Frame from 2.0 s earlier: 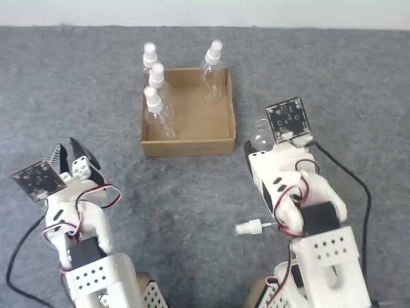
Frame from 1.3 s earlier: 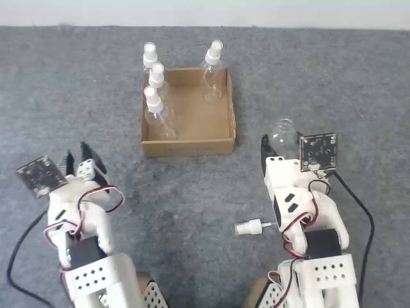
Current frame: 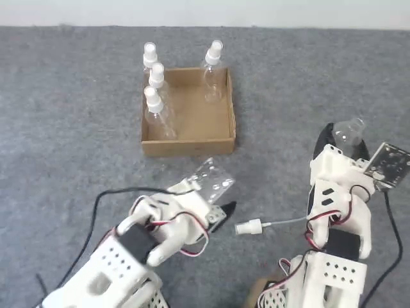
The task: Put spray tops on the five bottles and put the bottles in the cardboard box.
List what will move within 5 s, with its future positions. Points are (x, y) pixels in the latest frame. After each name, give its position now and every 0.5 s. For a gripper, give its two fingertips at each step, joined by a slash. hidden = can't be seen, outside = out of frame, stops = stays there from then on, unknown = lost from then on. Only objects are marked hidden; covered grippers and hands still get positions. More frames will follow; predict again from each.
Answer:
white spray top with tube: (259, 226) (259, 226) (259, 226) (259, 217) (257, 203) (238, 172) (198, 143) (142, 125) (97, 114) (94, 128) (90, 141)
left gripper: (219, 188)/(235, 202) (238, 214)/(251, 233) (239, 218)/(249, 236) (240, 216)/(248, 230) (238, 210)/(245, 220) (224, 184)/(234, 191) (192, 160)/(206, 161) (147, 146)/(160, 141) (109, 137)/(122, 127) (102, 145)/(115, 136) (94, 154)/(107, 144)

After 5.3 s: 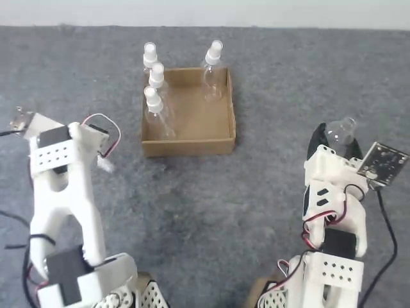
clear plastic bottle: (337, 138) (333, 138) (330, 139) (330, 139) (330, 139) (330, 137) (330, 137) (330, 137) (330, 137) (326, 136) (325, 136)
white spray top with tube: (88, 150) (86, 157) (85, 161) (84, 164) (83, 166) (83, 165) (83, 164) (84, 163) (84, 162) (93, 161) (99, 172)
left gripper: (90, 160)/(102, 150) (85, 161)/(107, 142) (79, 160)/(112, 140) (75, 153)/(116, 153) (76, 152)/(105, 179) (83, 153)/(99, 184) (84, 155)/(95, 184) (85, 158)/(91, 183) (85, 160)/(86, 183) (96, 160)/(97, 181) (104, 165)/(106, 187)
right gripper: (324, 123)/(354, 137) (319, 124)/(349, 137) (316, 125)/(347, 137) (316, 125)/(347, 137) (316, 125)/(347, 137) (317, 123)/(348, 135) (317, 122)/(347, 135) (316, 122)/(347, 134) (315, 123)/(347, 134) (311, 123)/(343, 133) (310, 123)/(342, 133)

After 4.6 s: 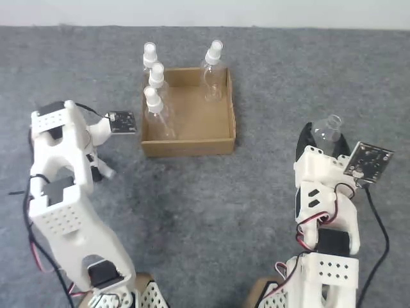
white spray top with tube: (95, 161) (100, 175) (104, 179) (104, 180) (104, 181) (103, 181) (96, 181) (81, 184) (71, 185) (61, 186) (55, 186)
left gripper: (98, 160)/(99, 180) (105, 166)/(108, 189) (108, 167)/(118, 191) (103, 163)/(115, 185) (111, 165)/(122, 184) (115, 170)/(124, 183) (108, 171)/(116, 182) (92, 176)/(100, 186) (81, 175)/(89, 185) (70, 174)/(79, 183) (64, 176)/(74, 185)

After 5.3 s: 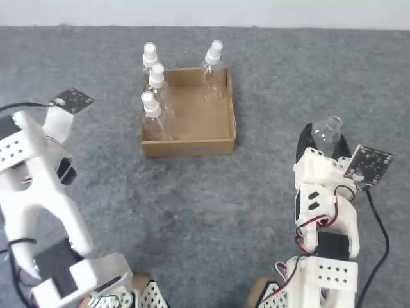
clear plastic bottle: (325, 137) (313, 145) (309, 145) (306, 144) (306, 144) (306, 144) (300, 146) (286, 151) (266, 160) (245, 169) (229, 179)
white spray top with tube: (50, 180) (39, 164) (37, 158) (32, 150) (31, 147) (48, 151) (65, 145) (83, 137) (106, 130) (128, 122) (134, 131)
left gripper: (59, 175)/(70, 182) (47, 160)/(61, 167) (41, 153)/(55, 157) (32, 143)/(47, 142) (29, 140)/(44, 136) (44, 136)/(59, 133) (54, 127)/(71, 124) (67, 118)/(85, 115) (86, 110)/(107, 108) (106, 103)/(129, 101) (111, 117)/(134, 114)
right gripper: (311, 123)/(342, 134) (297, 129)/(329, 133) (292, 129)/(324, 133) (289, 130)/(322, 133) (289, 130)/(322, 133) (289, 130)/(322, 133) (282, 132)/(314, 133) (267, 139)/(299, 135) (246, 152)/(275, 142) (224, 165)/(251, 148) (208, 177)/(231, 157)

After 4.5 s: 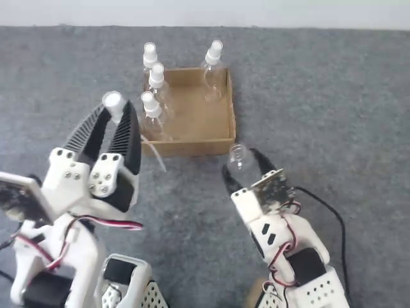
clear plastic bottle: (245, 169) (229, 179) (215, 188) (210, 193) (206, 196) (206, 196) (206, 196) (207, 196) (208, 194) stops
white spray top with tube: (128, 122) (134, 131) (142, 139) (153, 143) (151, 139) (145, 139) (145, 144) (156, 154) (174, 167) (193, 180) (193, 180)
left gripper: (106, 103)/(129, 101) (111, 117)/(134, 114) (119, 128)/(142, 126) (130, 132)/(154, 130) (129, 126)/(152, 125) (122, 128)/(145, 126) (123, 132)/(146, 131) (134, 136)/(158, 137) (151, 140)/(177, 145) (169, 144)/(196, 153) (163, 142)/(181, 146)
right gripper: (224, 165)/(251, 148) (208, 177)/(231, 157) (194, 188)/(214, 166) (189, 193)/(208, 170) (184, 198)/(203, 174) (184, 198)/(203, 174) (184, 198)/(203, 174) (185, 197)/(204, 173) (187, 195)/(205, 172) stops

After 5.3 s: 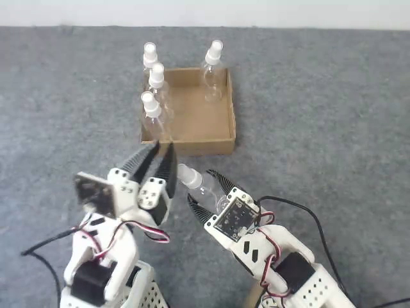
clear plastic bottle: (210, 193) (210, 192) (211, 192) (210, 191) (210, 188) (209, 186) (210, 184) (217, 176) (226, 168) (234, 159) (240, 147)
white spray top with tube: (193, 180) (196, 181) (196, 182) (198, 184) (204, 189) (201, 187) (204, 187) (213, 178) (225, 168) (238, 160) (245, 153)
left gripper: (159, 141)/(172, 142) (175, 148)/(187, 151) (183, 152)/(195, 157) (186, 157)/(199, 164) (204, 172)/(216, 181) (188, 166)/(200, 173) (171, 159)/(185, 165) (134, 151)/(148, 153) (112, 150)/(125, 150) (99, 153)/(111, 151) (99, 153)/(111, 151)
right gripper: (188, 194)/(207, 170) (189, 193)/(208, 171) (189, 193)/(207, 171) (189, 194)/(207, 170) (191, 195)/(209, 168) (191, 195)/(209, 167) (192, 194)/(211, 167) (199, 181)/(220, 160) (207, 169)/(231, 151) (216, 158)/(243, 142) (219, 148)/(248, 129)

